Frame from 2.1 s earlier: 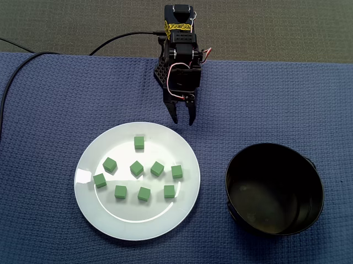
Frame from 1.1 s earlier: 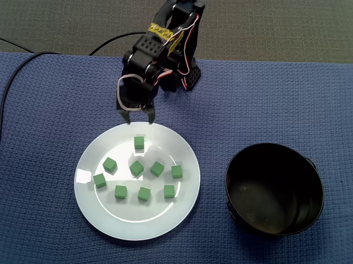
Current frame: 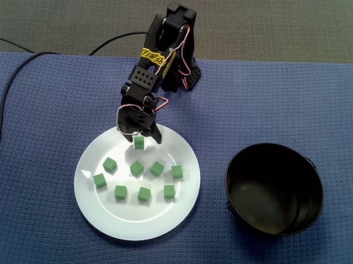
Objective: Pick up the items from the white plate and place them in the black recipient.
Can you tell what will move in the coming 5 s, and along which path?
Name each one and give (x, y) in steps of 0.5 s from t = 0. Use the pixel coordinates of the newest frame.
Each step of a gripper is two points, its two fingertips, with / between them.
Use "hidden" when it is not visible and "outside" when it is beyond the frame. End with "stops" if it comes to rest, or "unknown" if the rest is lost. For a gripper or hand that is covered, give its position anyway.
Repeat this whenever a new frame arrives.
green cube: (139, 143) (140, 143) (147, 138) (183, 111) (230, 164) (252, 190) (255, 194) stops
gripper: (130, 145)/(147, 150) (131, 146)/(138, 148) (133, 146)/(135, 147) (181, 115)/(182, 115) (240, 164)/(241, 165) (244, 180)/(248, 184) (227, 170)/(241, 187) (161, 129)/(161, 159) (167, 153)/(170, 183) (175, 159)/(178, 177) (175, 164)/(175, 166)

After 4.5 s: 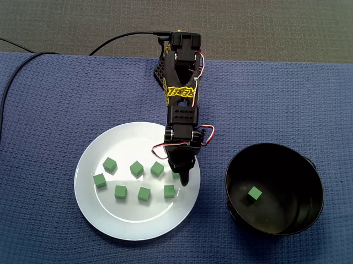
green cube: (176, 172) (175, 170) (195, 127) (247, 165) (268, 193) (268, 204) stops
green cube: (157, 169) (157, 169) (157, 169) (157, 169) (157, 169) (157, 169) (157, 169) (157, 169) (157, 169) (157, 170) (169, 147)
gripper: (175, 159)/(178, 177) (175, 164)/(175, 166) (179, 128)/(180, 129) (248, 165)/(250, 165) (263, 190)/(269, 191) (217, 149)/(245, 152) (138, 151)/(158, 166) (141, 161)/(158, 178) (151, 167)/(167, 183) (152, 170)/(157, 175) (164, 146)/(165, 148)

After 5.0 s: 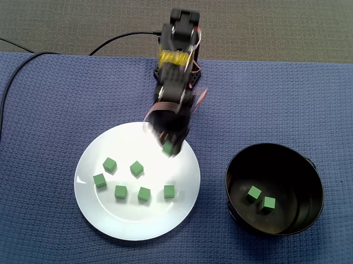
green cube: (169, 147) (217, 167) (266, 187) (292, 202) (286, 207) stops
gripper: (164, 146)/(165, 148) (262, 115)/(264, 115) (269, 182)/(271, 183) (247, 169)/(261, 185) (166, 179)/(159, 204) (171, 182)/(168, 214) (174, 179)/(174, 213) (167, 167)/(166, 201) (170, 160)/(169, 194) (168, 169)/(168, 187) (167, 176)/(167, 183)

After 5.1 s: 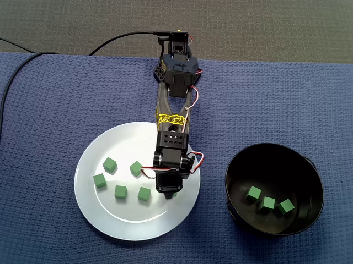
green cube: (268, 204) (268, 204) (268, 204) (268, 204) (267, 206) (264, 212) stops
green cube: (172, 190) hidden hidden (282, 171) (279, 184) (274, 182) stops
green cube: (137, 168) (137, 168) (137, 168) (137, 168) (137, 168) (137, 168) (137, 168) (137, 168) (137, 168) (138, 162) (164, 144)
gripper: (168, 176)/(167, 183) (169, 176)/(168, 177) (182, 153)/(182, 155) (272, 170)/(274, 170) (258, 176)/(285, 189) (133, 126)/(153, 154) (117, 141)/(138, 167) (130, 158)/(149, 182) (131, 164)/(143, 179) (131, 167)/(132, 168) (154, 129)/(154, 130)

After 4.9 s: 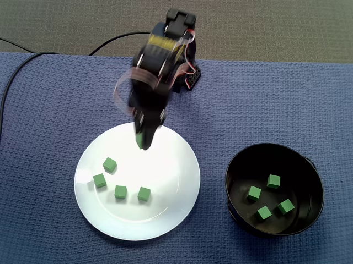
green cube: (286, 207) (286, 207) (289, 214) stops
green cube: (142, 140) (250, 163) (273, 193) (273, 200) stops
green cube: (144, 194) (144, 194) (144, 194) (144, 194) (144, 194) (144, 194) (141, 189) (183, 153) (247, 164) (266, 189) (267, 184)
gripper: (140, 137)/(140, 139) (257, 156)/(258, 157) (263, 170)/(286, 186) (152, 146)/(140, 177) (139, 165)/(120, 194) (147, 177)/(134, 203) (146, 183)/(146, 185) (147, 147)/(147, 148) (248, 167)/(250, 167) (265, 192)/(269, 192) (193, 132)/(222, 135)

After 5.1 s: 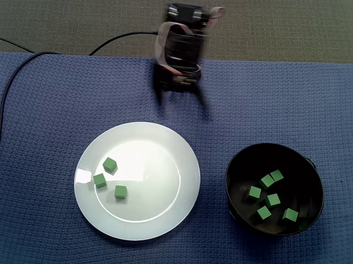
green cube: (110, 164) (110, 164) (110, 164) (110, 164) (110, 162) (109, 158) (109, 158) (109, 155) (108, 151) (183, 132) (273, 180)
gripper: (158, 119)/(187, 127) (91, 122)/(111, 145) (88, 149)/(111, 172) (91, 160)/(114, 179) (97, 167)/(101, 170) (98, 164)/(109, 174) (102, 157)/(120, 170) (100, 160)/(104, 164) (102, 154)/(104, 155) (170, 135)/(171, 135) (266, 183)/(269, 185)

